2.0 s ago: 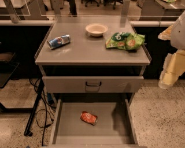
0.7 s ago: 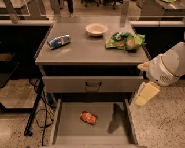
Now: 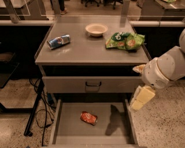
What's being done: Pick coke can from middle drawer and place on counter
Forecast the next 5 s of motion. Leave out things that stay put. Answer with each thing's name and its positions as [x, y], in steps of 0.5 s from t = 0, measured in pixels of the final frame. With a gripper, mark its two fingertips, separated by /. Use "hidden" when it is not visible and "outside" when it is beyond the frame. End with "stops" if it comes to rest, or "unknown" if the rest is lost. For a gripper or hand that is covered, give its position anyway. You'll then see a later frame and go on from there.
robot gripper with yellow fingers: [133, 69]/[132, 110] [126, 87]/[123, 132] [122, 94]/[117, 138] [119, 95]/[112, 136] [116, 96]/[107, 134] [112, 95]/[104, 130] [107, 94]/[100, 126] [106, 95]/[99, 127] [104, 101]/[97, 132] [102, 106]/[94, 136] [99, 108]/[90, 136]

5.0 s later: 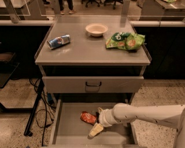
red coke can: [89, 118] [89, 118] [89, 118] [89, 118] [88, 118] [88, 118] [88, 118] [90, 118] [95, 116] [98, 114] [99, 111]
robot gripper with yellow fingers: [99, 108]/[90, 136] [97, 108]/[89, 135] [97, 108]/[87, 132] [95, 110]/[87, 128] [94, 112]/[87, 125] [93, 112]/[87, 125] [93, 113]/[87, 124] [95, 112]/[89, 124] [99, 111]/[93, 123] [102, 109]/[97, 121] [103, 106]/[98, 119]

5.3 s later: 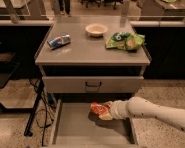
red coke can: [100, 109] [100, 103] [100, 97] [100, 93] [100, 88] [101, 90] [103, 90] [105, 87] [107, 85] [106, 88] [106, 78]
robot gripper with yellow fingers: [104, 104]/[99, 117] [105, 98]/[100, 111] [104, 91]/[100, 105] [105, 87]/[101, 101] [104, 81]/[101, 98] [105, 82]/[102, 99] [107, 81]/[105, 100] [109, 78]/[106, 98] [111, 75]/[108, 96] [109, 79]/[107, 99] [109, 68]/[107, 88]

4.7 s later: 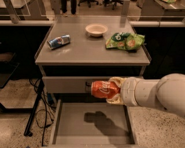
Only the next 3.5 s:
red coke can: [106, 90] [106, 72] [102, 57] [96, 49] [90, 48] [84, 48] [83, 48] [83, 48]
robot gripper with yellow fingers: [109, 80]/[107, 101] [109, 62]/[107, 81] [105, 48]/[103, 67] [99, 40]/[98, 58] [92, 39]/[93, 58] [86, 39]/[87, 57] [85, 39]/[86, 56] [84, 39]/[86, 56]

